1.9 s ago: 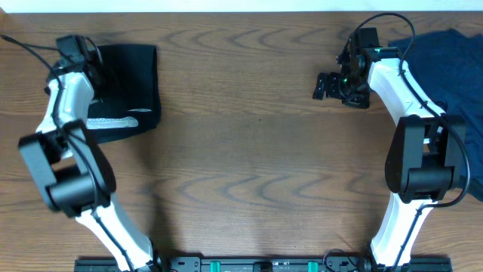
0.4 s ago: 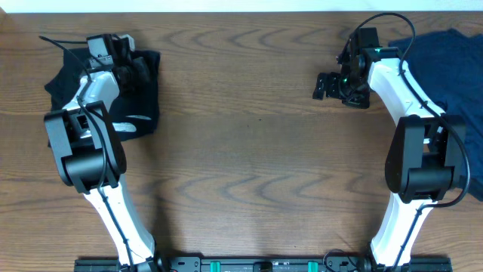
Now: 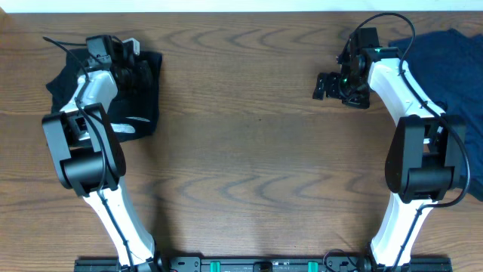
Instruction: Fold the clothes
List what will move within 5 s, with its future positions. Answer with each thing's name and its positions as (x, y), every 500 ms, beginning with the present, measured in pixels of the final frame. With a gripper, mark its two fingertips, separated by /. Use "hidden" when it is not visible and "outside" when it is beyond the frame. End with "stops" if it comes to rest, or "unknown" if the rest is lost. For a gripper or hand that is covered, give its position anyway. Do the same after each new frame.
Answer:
folded black garment with white stripe: (103, 96) (103, 96) (103, 96) (103, 96) (104, 96) (107, 97) (111, 100) (116, 101) stops
robot's left gripper: (152, 76)/(152, 76) (114, 52)/(114, 52) (51, 43)/(51, 43) (72, 68)/(73, 67) (80, 77)/(81, 76) (88, 78)/(88, 77) (93, 78)/(94, 78) (87, 61)/(89, 59) (46, 34)/(75, 13) stops

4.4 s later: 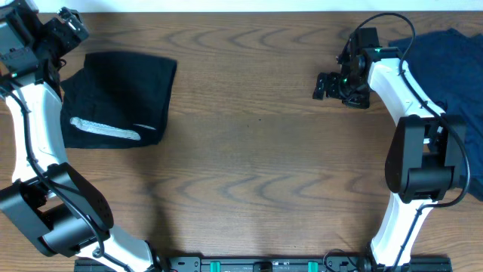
robot's right gripper: (315, 95)/(346, 103) (315, 96)/(346, 103) (315, 95)/(346, 103) (308, 74)/(342, 78) (346, 33)/(399, 23) (353, 111)/(401, 102) (354, 139)/(398, 135) (353, 147)/(395, 146) (353, 151)/(394, 150) (356, 150)/(398, 150) (356, 150)/(398, 150)

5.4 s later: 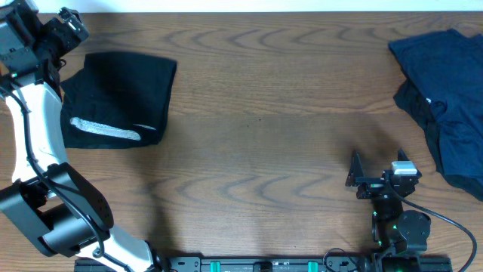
robot's left gripper: (47, 35)/(76, 14) (47, 35)/(76, 14) (47, 35)/(76, 14) (59, 72)/(88, 47) (42, 78)/(90, 58) (124, 136)/(164, 129) (140, 147)/(175, 143) (128, 154)/(163, 145) (127, 163)/(162, 152) (125, 155)/(165, 151) (125, 155)/(165, 151)

